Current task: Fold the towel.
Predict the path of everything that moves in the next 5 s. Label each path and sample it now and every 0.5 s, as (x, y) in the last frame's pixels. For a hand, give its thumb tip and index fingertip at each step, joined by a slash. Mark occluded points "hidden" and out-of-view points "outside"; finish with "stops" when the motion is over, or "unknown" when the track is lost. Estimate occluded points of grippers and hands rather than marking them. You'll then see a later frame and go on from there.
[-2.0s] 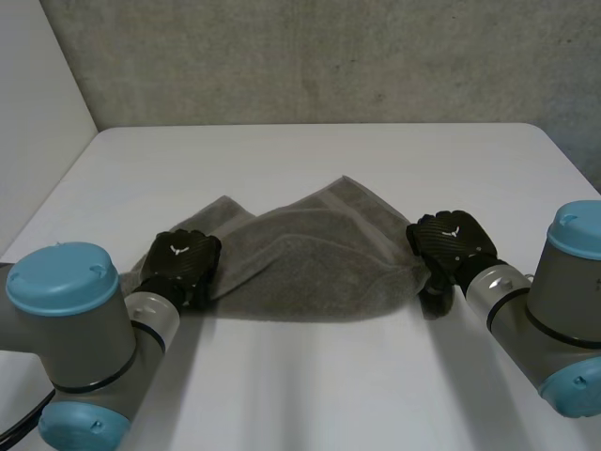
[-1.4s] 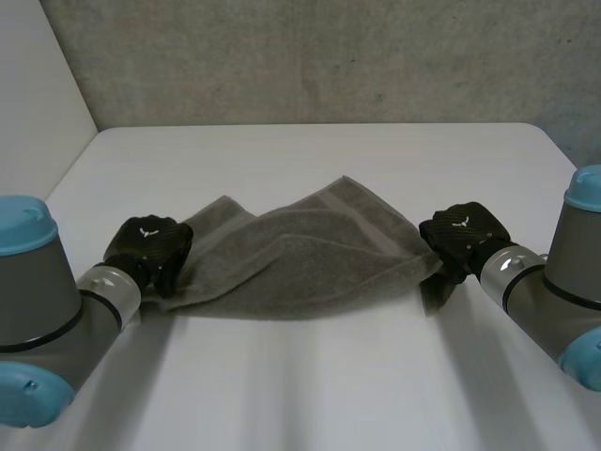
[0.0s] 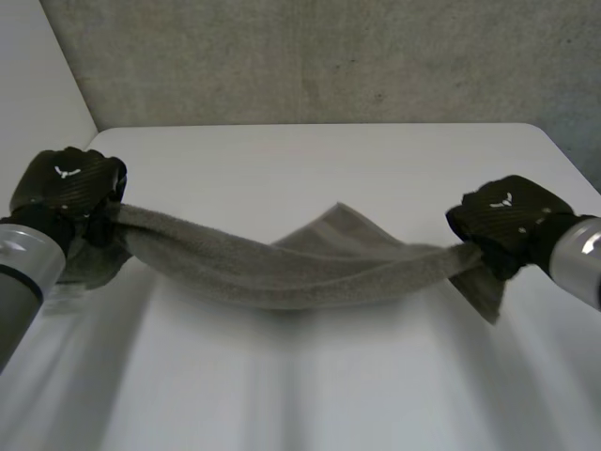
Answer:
gray towel: (293, 268) (324, 340) (324, 340) (324, 340) (324, 340) (324, 340) (324, 341) (322, 334) (310, 287) (286, 216) (285, 243)
left robot hand: (115, 231)/(118, 195) (126, 269)/(139, 237) (124, 269)/(137, 237) (124, 267)/(138, 235) (124, 266)/(138, 235) (126, 265)/(140, 234) (128, 263)/(144, 234) (128, 258)/(143, 229) (133, 239)/(147, 207) (160, 240)/(173, 201) (173, 285)/(201, 227)
right robot hand: (490, 264)/(462, 235) (523, 376)/(425, 291) (390, 253)/(346, 186) (370, 268)/(334, 218) (360, 270)/(330, 237) (355, 280)/(323, 238) (348, 293)/(314, 241) (345, 269)/(329, 250) (365, 215)/(349, 192) (393, 208)/(373, 178) (421, 279)/(376, 218)

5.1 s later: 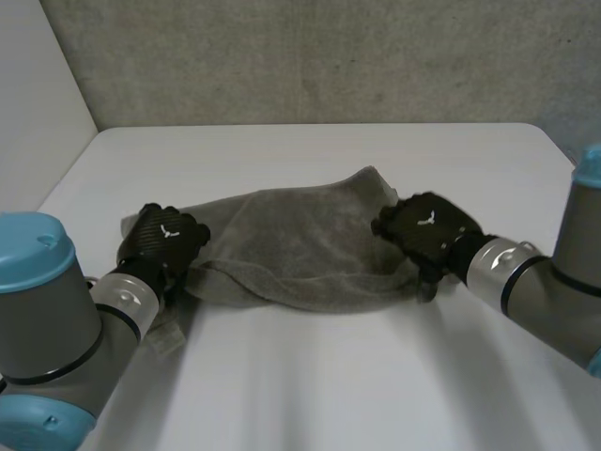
gray towel: (286, 253) (286, 253) (286, 254) (291, 256) (298, 240) (305, 212) (308, 182) (309, 191) (318, 239) (326, 248) (333, 258)
left robot hand: (175, 296)/(207, 234) (141, 270)/(173, 202) (161, 329)/(183, 290) (152, 326)/(170, 304) (145, 270)/(160, 255) (140, 181)/(153, 162) (142, 141)/(156, 119) (147, 217)/(173, 182) (150, 289)/(188, 241) (163, 261)/(197, 213) (176, 232)/(207, 186)
right robot hand: (426, 297)/(376, 228) (439, 271)/(397, 212) (431, 279)/(408, 266) (468, 272)/(451, 257) (485, 229)/(470, 211) (490, 162)/(474, 140) (487, 139)/(470, 111) (487, 215)/(463, 179) (498, 284)/(467, 244) (496, 266)/(467, 226) (493, 248)/(466, 209)

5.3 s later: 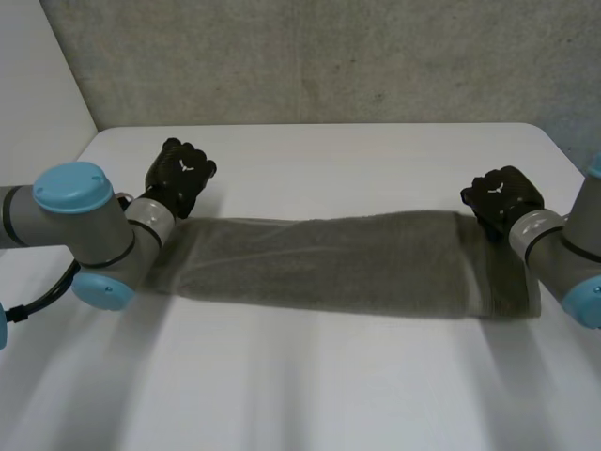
gray towel: (338, 264) (338, 270) (338, 270) (362, 270) (369, 274) (351, 278) (348, 278) (345, 279) (343, 280) (343, 279) (312, 278)
left robot hand: (184, 215)/(212, 169) (159, 218)/(194, 140) (175, 243)/(209, 157) (183, 255)/(215, 163) (181, 237)/(209, 139) (187, 228)/(215, 125) (205, 243)/(236, 142) (223, 259)/(257, 158) (234, 269)/(270, 169) (235, 272)/(271, 172) (216, 248)/(248, 143)
right robot hand: (492, 237)/(466, 198) (513, 241)/(475, 163) (511, 284)/(485, 238) (553, 294)/(534, 264) (455, 272)/(429, 234) (333, 273)/(298, 228) (378, 293)/(344, 243) (424, 312)/(390, 259) (452, 330)/(421, 274) (454, 330)/(431, 288) (349, 305)/(318, 265)

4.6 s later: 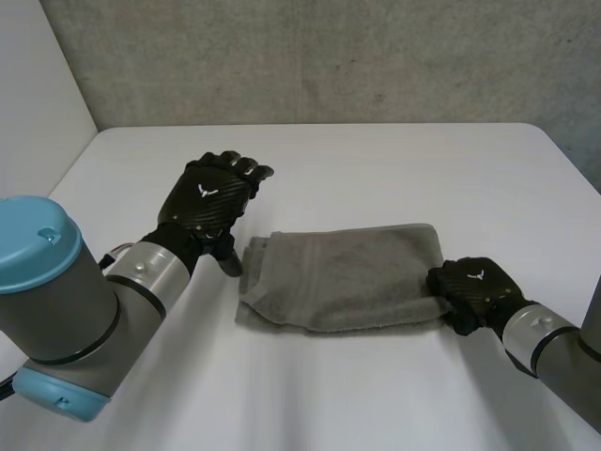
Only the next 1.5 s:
gray towel: (344, 279) (304, 278) (285, 282) (284, 286)
left robot hand: (236, 272)/(271, 172) (212, 243)/(243, 136) (203, 240)/(227, 135) (225, 291)/(251, 199)
right robot hand: (454, 320)/(433, 289) (323, 301)/(289, 259) (298, 301)/(256, 235) (328, 315)/(294, 240)

